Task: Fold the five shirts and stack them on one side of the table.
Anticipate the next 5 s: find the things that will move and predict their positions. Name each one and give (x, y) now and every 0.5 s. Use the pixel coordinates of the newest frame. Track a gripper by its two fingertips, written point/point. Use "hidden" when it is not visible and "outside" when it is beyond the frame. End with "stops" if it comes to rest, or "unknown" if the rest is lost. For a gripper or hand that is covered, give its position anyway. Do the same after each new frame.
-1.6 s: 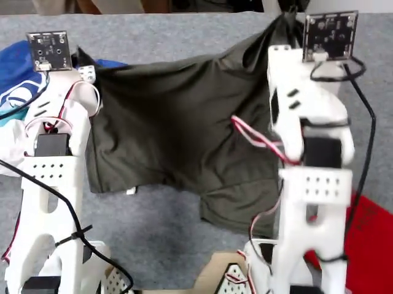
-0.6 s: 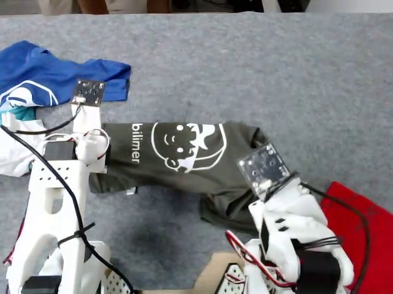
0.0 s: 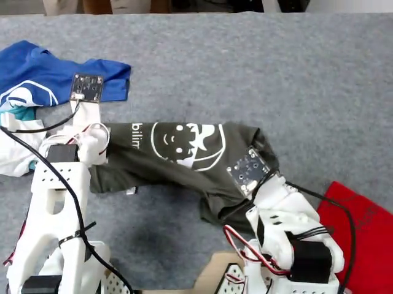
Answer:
dark olive printed T-shirt: (192, 165) (193, 169) (195, 173) (190, 173) (190, 172) (190, 165) (190, 165) (191, 163) (193, 156) stops
left gripper: (92, 146)/(97, 147) (85, 168)/(98, 171) (79, 191)/(99, 195) (81, 160)/(96, 161) (99, 147)/(105, 147) (101, 134)/(107, 134) (98, 134)/(104, 134) (101, 142)/(107, 142) (103, 130)/(109, 130) (90, 123)/(96, 123) (79, 134)/(85, 134)
right gripper: (263, 191)/(268, 187) (266, 189)/(278, 176) (270, 187)/(287, 165) (261, 169)/(274, 157) (249, 146)/(260, 142) (260, 125)/(269, 123) (261, 120)/(268, 118) (244, 134)/(251, 131) (252, 124)/(259, 121) (256, 134)/(263, 131) (259, 183)/(266, 178)

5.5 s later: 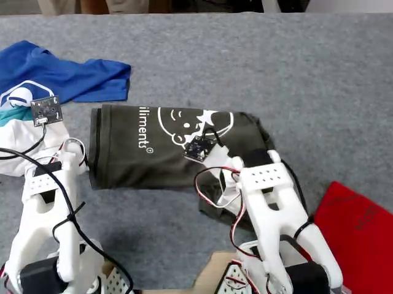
dark olive printed T-shirt: (192, 156) (192, 156) (192, 156) (192, 156) (192, 156) (192, 156) (192, 156) (192, 156) (190, 157) (186, 159) (183, 153)
right gripper: (236, 200)/(243, 195) (236, 205)/(244, 200) (230, 206)/(238, 201) (227, 207)/(237, 202) (219, 208)/(231, 201) (213, 214)/(228, 206) (219, 218)/(232, 210) (226, 221)/(238, 214) (232, 219)/(241, 214) (235, 206)/(241, 202) (238, 178)/(244, 175)

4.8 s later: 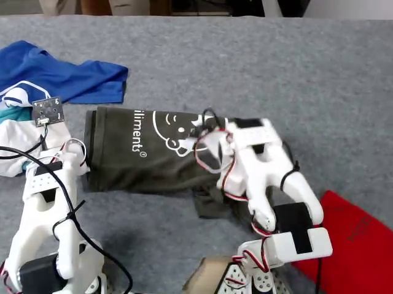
dark olive printed T-shirt: (184, 158) (180, 146) (179, 144) (181, 146) stops
right gripper: (237, 195)/(243, 191) (239, 154)/(245, 150) (237, 130)/(245, 127) (240, 134)/(251, 128) (240, 170)/(253, 164) (238, 178)/(248, 173) (238, 155)/(247, 150) (239, 130)/(251, 125) (236, 150)/(247, 145) (233, 171)/(244, 165) (227, 142)/(238, 136)

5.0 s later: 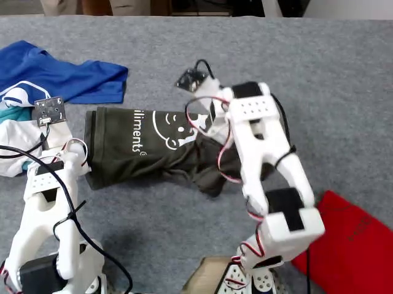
dark olive printed T-shirt: (182, 147) (182, 147) (182, 147) (182, 147) (181, 146) (178, 142) (174, 138) stops
right gripper: (227, 142)/(238, 136) (231, 157)/(243, 151) (230, 177)/(243, 170) (226, 185)/(240, 177) (224, 178)/(234, 173) (223, 154)/(230, 151) (223, 121)/(230, 118) (226, 114)/(235, 110) (243, 125)/(255, 120) (234, 155)/(243, 151) (234, 130)/(241, 126)

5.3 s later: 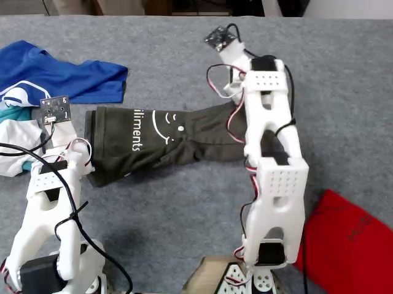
dark olive printed T-shirt: (176, 137) (176, 137) (176, 137) (177, 140) (177, 143) (175, 146) (174, 146) (173, 145) stops
left gripper: (78, 172)/(84, 171) (77, 170)/(83, 168) (76, 167)/(82, 166) (96, 168)/(102, 167) (92, 181)/(98, 181) (79, 168)/(85, 168) (83, 143)/(89, 142) (73, 128)/(84, 125) (64, 130)/(81, 126) (72, 144)/(94, 141) (81, 148)/(94, 146)
right gripper: (242, 104)/(249, 100) (241, 118)/(249, 115) (241, 132)/(249, 130) (246, 146)/(254, 144) (257, 146)/(264, 143) (255, 138)/(262, 134) (235, 136)/(242, 133) (227, 136)/(235, 132) (240, 119)/(248, 115) (282, 103)/(290, 102) (305, 104)/(312, 104)

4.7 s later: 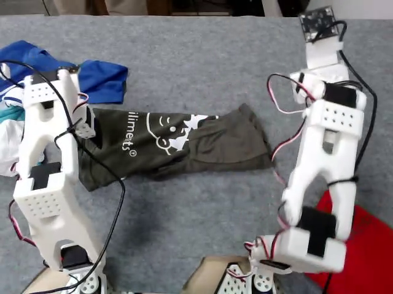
dark olive printed T-shirt: (172, 144) (172, 144) (165, 143) (187, 141) (206, 138) (210, 138) (214, 138) (214, 138) (214, 138) (214, 139) (216, 140)
left gripper: (79, 149)/(101, 147) (83, 147)/(89, 146) (82, 141)/(88, 140) (141, 140)/(147, 141) (191, 136)/(199, 139) (207, 120)/(221, 125) (222, 104)/(243, 110) (134, 111)/(145, 115) (120, 141)/(128, 142) (119, 139)/(126, 140) (118, 138)/(125, 138)
right gripper: (305, 100)/(312, 100) (305, 107)/(312, 107) (318, 102)/(325, 103) (331, 104)/(338, 106) (341, 107)/(349, 109) (341, 107)/(349, 110) (341, 108)/(349, 110) (282, 89)/(290, 89) (210, 111)/(219, 108) (219, 124)/(227, 121) (238, 139)/(245, 137)

